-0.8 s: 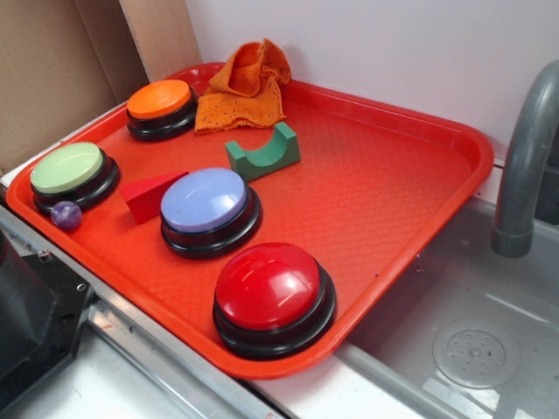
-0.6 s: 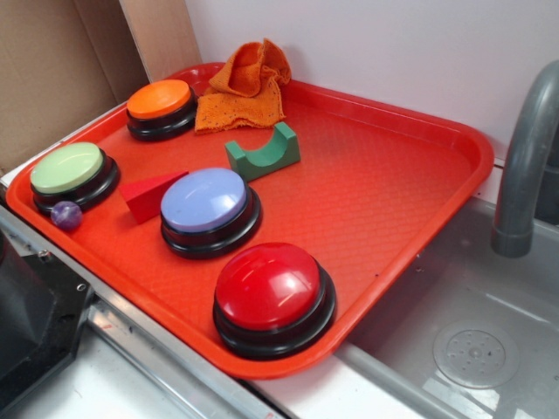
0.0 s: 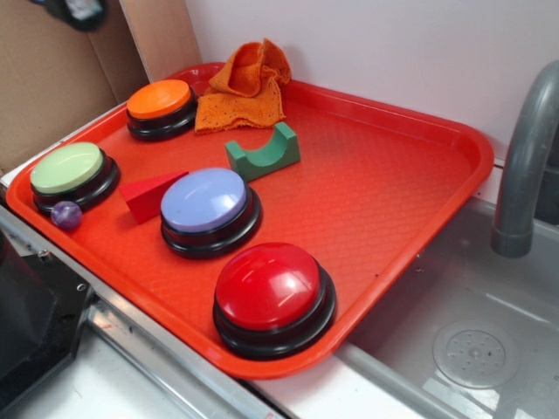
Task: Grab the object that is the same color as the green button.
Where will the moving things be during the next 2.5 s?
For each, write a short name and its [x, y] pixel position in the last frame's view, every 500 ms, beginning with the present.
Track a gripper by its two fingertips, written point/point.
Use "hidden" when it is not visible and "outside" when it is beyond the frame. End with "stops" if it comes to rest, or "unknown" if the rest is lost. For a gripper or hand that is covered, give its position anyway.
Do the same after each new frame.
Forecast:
green arch block: [263, 154] [263, 154] [263, 154] [263, 154] [252, 136] [224, 92]
robot's right gripper: [57, 3]/[97, 21] [201, 66]/[235, 88] [264, 130]/[298, 155] [267, 144]/[302, 168] [270, 145]/[297, 162] [242, 92]/[270, 104]

